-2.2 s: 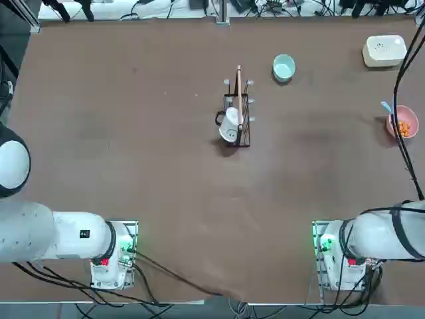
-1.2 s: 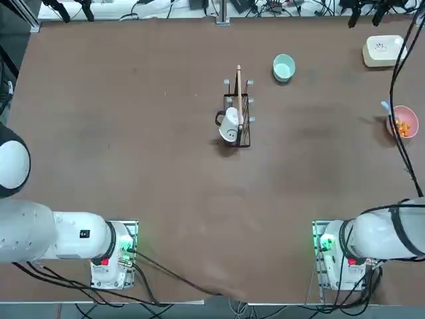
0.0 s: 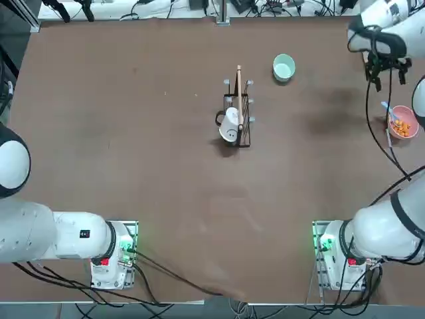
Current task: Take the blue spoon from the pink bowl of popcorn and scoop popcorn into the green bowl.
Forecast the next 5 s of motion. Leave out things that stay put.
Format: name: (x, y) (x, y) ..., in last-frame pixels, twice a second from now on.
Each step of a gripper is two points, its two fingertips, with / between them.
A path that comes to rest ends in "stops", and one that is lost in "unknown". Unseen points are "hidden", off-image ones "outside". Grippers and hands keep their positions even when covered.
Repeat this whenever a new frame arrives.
right gripper: (379, 91)/(403, 84) (377, 105)/(399, 96) (376, 112)/(397, 103) (376, 111)/(395, 103) (379, 111)/(394, 103) (381, 111)/(392, 104) (382, 110)/(389, 105) (384, 109)/(388, 106) (380, 105)/(383, 102) (375, 100)/(379, 97) (368, 92)/(371, 89)

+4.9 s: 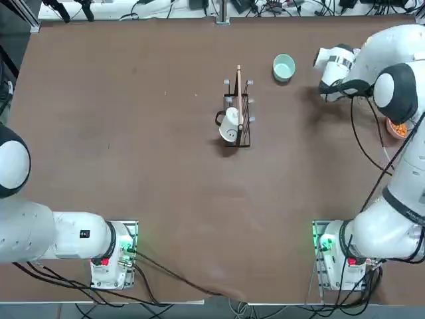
right gripper: (372, 97)/(375, 94) (351, 79)/(354, 76) (324, 63)/(328, 61) (299, 54)/(303, 52) (288, 54)/(291, 52) (284, 54)/(287, 53) (282, 54)/(285, 52) (282, 54)/(285, 52) (281, 49)/(284, 48) (279, 48)/(282, 47) (280, 44)/(283, 43)

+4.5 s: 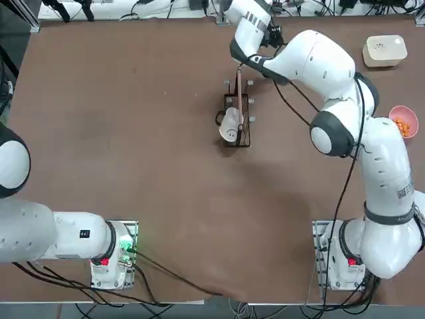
blue spoon: hidden (280, 53) (279, 49) (278, 41) (288, 37) (309, 51) (352, 68) (394, 83) (413, 97) (407, 106) (398, 111)
right gripper: (279, 48)/(282, 47) (280, 44)/(283, 43) (281, 38)/(284, 38) (282, 31)/(285, 31) (292, 27)/(296, 28) (314, 41)/(319, 41) (355, 57)/(359, 57) (393, 73)/(397, 73) (410, 88)/(414, 87) (404, 99)/(408, 97) (393, 104)/(398, 102)

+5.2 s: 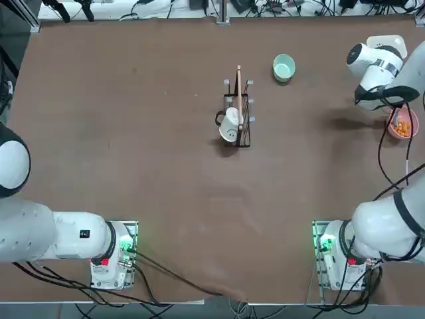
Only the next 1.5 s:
right gripper: (388, 106)/(394, 104) (383, 100)/(406, 94) (371, 76)/(394, 77) (361, 41)/(383, 47)

